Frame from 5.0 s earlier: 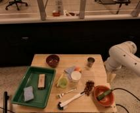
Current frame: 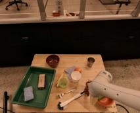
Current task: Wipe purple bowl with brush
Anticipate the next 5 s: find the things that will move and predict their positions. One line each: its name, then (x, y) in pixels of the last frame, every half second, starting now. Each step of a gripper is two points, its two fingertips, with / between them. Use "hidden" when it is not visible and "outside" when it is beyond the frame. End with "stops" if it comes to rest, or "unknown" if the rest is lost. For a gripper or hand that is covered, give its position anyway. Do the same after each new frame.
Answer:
white dish brush with black bristles: (71, 100) (71, 100) (71, 100) (71, 100) (71, 100) (71, 100) (71, 100) (71, 100) (71, 100) (73, 100) (74, 99)
robot's right gripper: (92, 104)/(89, 86) (91, 104)/(88, 87) (91, 105)/(88, 87) (91, 105)/(88, 88) (89, 105)/(85, 88) (86, 106)/(80, 89) (83, 108)/(76, 92) (80, 110)/(72, 95) (76, 107)/(72, 100) (75, 104)/(74, 103) (75, 99)/(75, 99)

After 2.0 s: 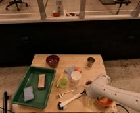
white dish brush with black bristles: (71, 100) (71, 100) (71, 100) (71, 100) (71, 100) (73, 100) (74, 99) (74, 96) (73, 93) (73, 90) (72, 87)
robot's right gripper: (89, 105)/(85, 88) (86, 106)/(80, 89) (83, 108)/(76, 92) (80, 110)/(72, 95) (76, 107)/(72, 100) (75, 104)/(74, 103) (75, 99)/(75, 99) (75, 97)/(74, 96) (75, 93)/(74, 93) (74, 91)/(74, 91) (75, 86)/(74, 86)

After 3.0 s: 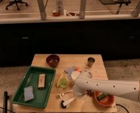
white dish brush with black bristles: (74, 99) (74, 96) (73, 93) (73, 90) (72, 87) (72, 84) (71, 80) (70, 77) (70, 74) (69, 71) (69, 68)
robot's right gripper: (75, 99)/(75, 99) (75, 97)/(74, 96) (75, 93)/(74, 93) (74, 91)/(74, 91) (75, 86)/(74, 86) (74, 83)/(73, 82) (73, 80)/(73, 79) (73, 77)/(72, 76) (72, 74)/(71, 74) (71, 72)/(71, 71) (71, 69)/(70, 68)

